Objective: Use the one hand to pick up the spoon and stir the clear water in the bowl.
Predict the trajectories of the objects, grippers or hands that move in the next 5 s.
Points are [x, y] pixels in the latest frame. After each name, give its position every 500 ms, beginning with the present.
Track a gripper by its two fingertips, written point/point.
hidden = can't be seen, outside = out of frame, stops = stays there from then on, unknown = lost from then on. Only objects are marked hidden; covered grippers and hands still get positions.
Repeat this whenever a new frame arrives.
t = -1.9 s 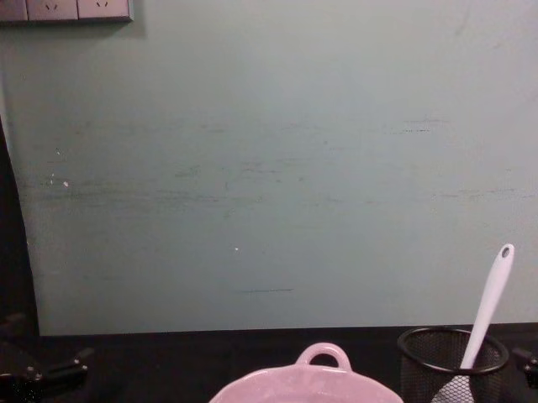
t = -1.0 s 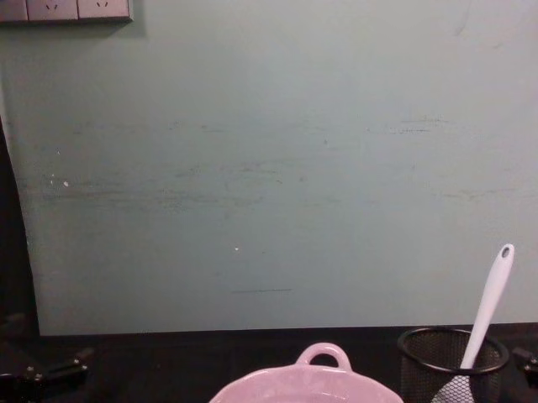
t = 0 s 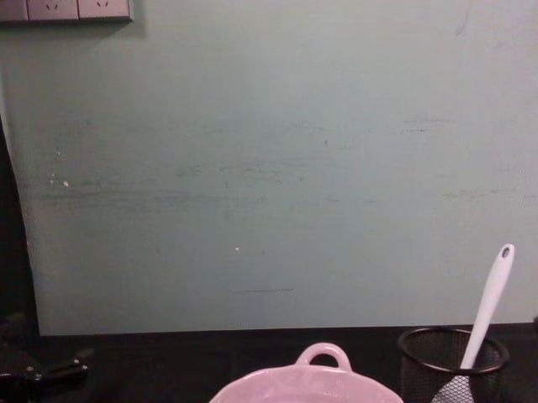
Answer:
white silicone spatula spoon: [473, 347] [473, 347] [473, 347] [473, 347] [473, 347] [473, 347] [473, 346] [471, 334] [473, 281] [475, 227] [442, 197]
robot's right gripper: outside outside [507, 250]/outside [473, 251]/[517, 282] [461, 250]/[506, 279] [461, 249]/[506, 278] [468, 254]/[498, 274] [481, 261]/[491, 267] [478, 245]/[485, 248] [491, 164]/[498, 164] [448, 63]/[455, 64]

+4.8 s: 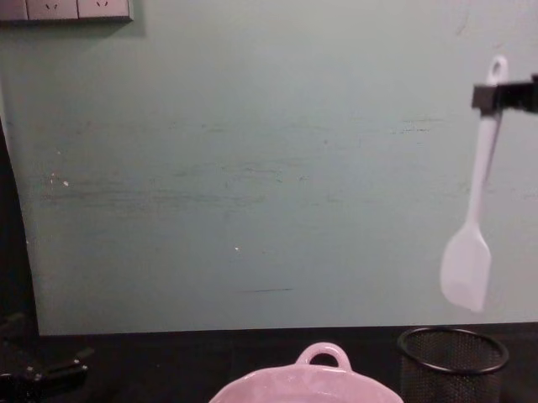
white silicone spatula spoon: [476, 196] [392, 198] [322, 218] [308, 310] [276, 353] [262, 356] [297, 332] [308, 343] [281, 360] [282, 338] [318, 324]
robot's right gripper: [478, 95]/[485, 95] [385, 48]/[392, 49] [314, 109]/[321, 109] [298, 209]/[304, 207] [262, 264]/[269, 261] [244, 262]/[252, 259] [283, 242]/[290, 239] [305, 254]/[313, 250] [266, 265]/[273, 262] [260, 240]/[268, 238] [310, 231]/[317, 228]

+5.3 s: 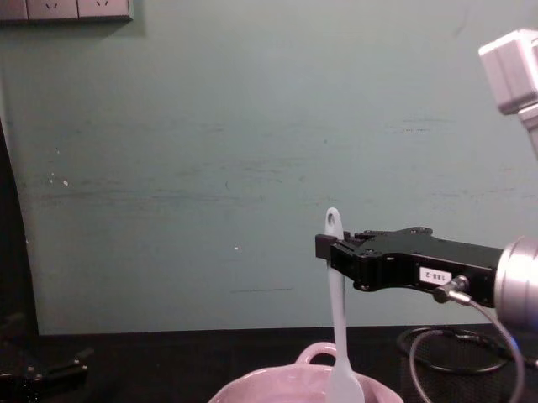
white silicone spatula spoon: [340, 332] [293, 363] [250, 348] [286, 313] [337, 327] [294, 372] [266, 342] [286, 316] [304, 329] [299, 364] [316, 359]
robot's right gripper: [323, 243]/[330, 240] [280, 254]/[288, 251] [239, 251]/[247, 249] [274, 226]/[281, 224] [320, 238]/[328, 236] [286, 259]/[294, 256] [242, 250]/[250, 248] [275, 220]/[283, 218] [324, 235]/[332, 233] [298, 258]/[306, 256] [277, 247]/[285, 246]

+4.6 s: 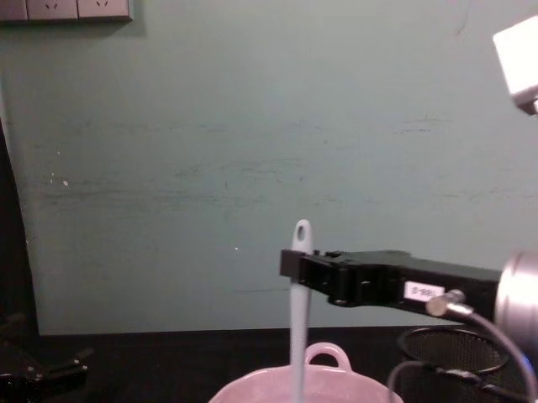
white silicone spatula spoon: [298, 371] [320, 356] [343, 341] [314, 363] [274, 364] [300, 339] [310, 332] [291, 334] [272, 337] [260, 341] [252, 345]
robot's right gripper: [288, 260]/[296, 259] [285, 244]/[293, 242] [340, 232]/[347, 230] [306, 271]/[314, 269] [249, 263]/[258, 261] [285, 246]/[293, 244] [316, 253]/[324, 250] [255, 280]/[263, 277] [227, 259]/[236, 257] [275, 239]/[283, 237] [294, 244]/[302, 242]

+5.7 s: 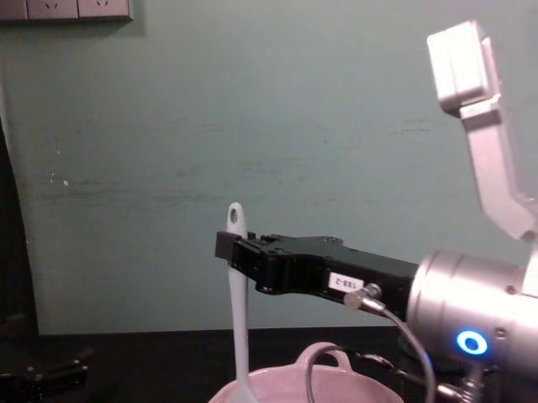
white silicone spatula spoon: [241, 351] [281, 328] [307, 313] [280, 332] [253, 351] [277, 336] [322, 328] [366, 305] [412, 266] [458, 227] [479, 266]
robot's right gripper: [224, 243]/[233, 241] [259, 228]/[266, 227] [305, 225]/[312, 223] [295, 235]/[303, 232] [230, 253]/[239, 250] [255, 240]/[263, 238] [312, 238]/[321, 236] [333, 222]/[342, 221] [392, 147]/[400, 150] [485, 115]/[492, 120] [507, 177]/[514, 181]

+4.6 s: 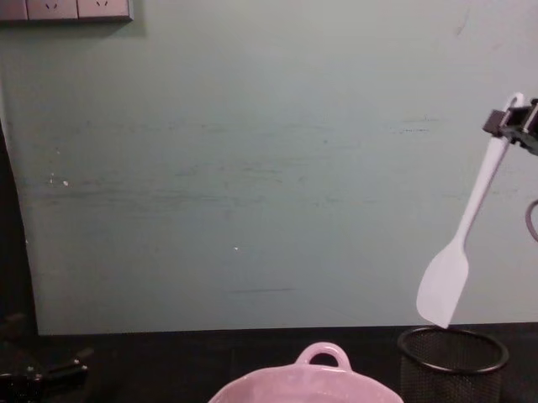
white silicone spatula spoon: [467, 219] [477, 273] [469, 309] [465, 330] [462, 340] [461, 345] [466, 348] stops
robot's right gripper: [494, 122]/[501, 126] [505, 186]/[512, 191] [492, 222]/[499, 226] [486, 242]/[493, 246] [480, 258]/[488, 262] [476, 259]/[484, 263] [462, 252]/[494, 268] [451, 245]/[506, 274] [462, 238]/[523, 259] [527, 251]/outside outside

